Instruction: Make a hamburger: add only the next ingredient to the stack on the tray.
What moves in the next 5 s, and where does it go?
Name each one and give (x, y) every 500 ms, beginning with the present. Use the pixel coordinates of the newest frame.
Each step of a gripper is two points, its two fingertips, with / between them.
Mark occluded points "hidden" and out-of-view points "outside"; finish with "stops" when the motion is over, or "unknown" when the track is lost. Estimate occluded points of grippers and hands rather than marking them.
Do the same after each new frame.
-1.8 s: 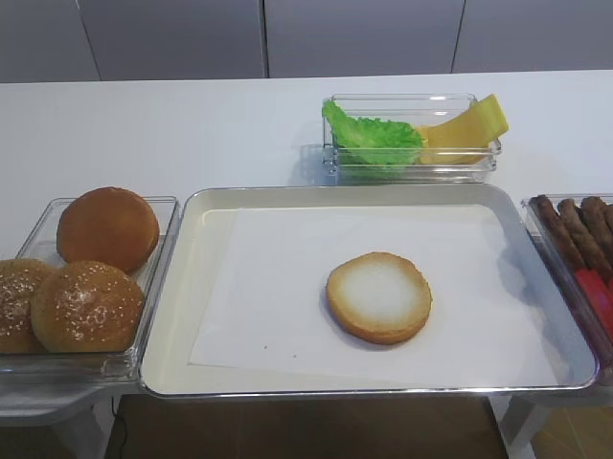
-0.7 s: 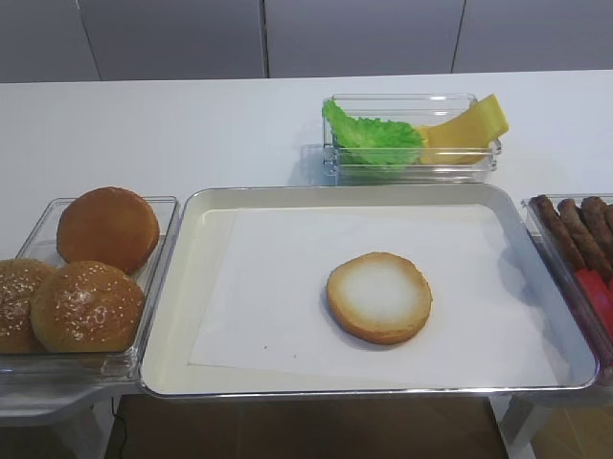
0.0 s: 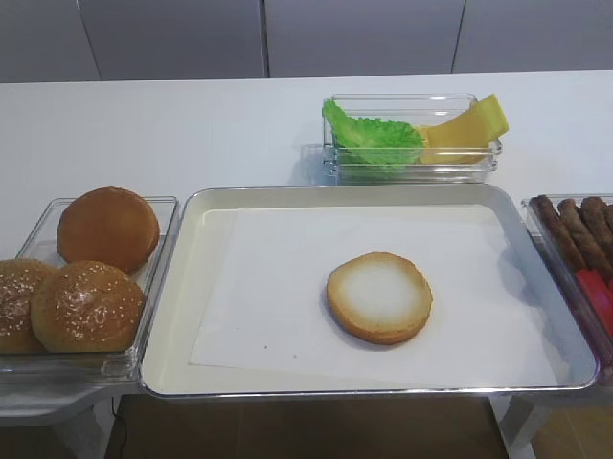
robot's right gripper: outside outside outside outside (603, 40)/outside (437, 36)/(471, 37) (336, 63)/(365, 62) (315, 88)/(348, 88) (314, 111)/(345, 112) (323, 111)/(337, 111) (329, 111)/(330, 111)

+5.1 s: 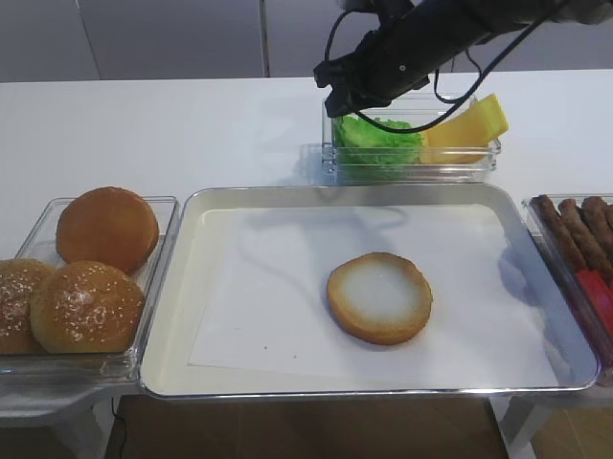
green lettuce leaf: (367, 134) (349, 116) (372, 93) (420, 149) (442, 232) (421, 245) (404, 255) (397, 265) (384, 286) stops
robot's right gripper: (330, 109)/(331, 109) (334, 77)/(335, 77) (363, 39)/(364, 39) (414, 96)/(415, 95) (434, 184)/(435, 184) (406, 197)/(407, 197) (385, 218)/(385, 218) (381, 224)/(384, 224) (363, 229)/(403, 225) (447, 201)/(489, 190) (546, 184)/(595, 168)

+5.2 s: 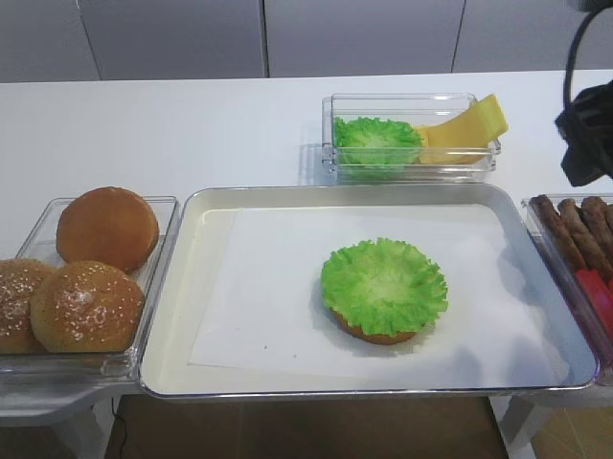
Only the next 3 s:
robot's right gripper: (577, 172)/outside outside outside outside outside outside outside

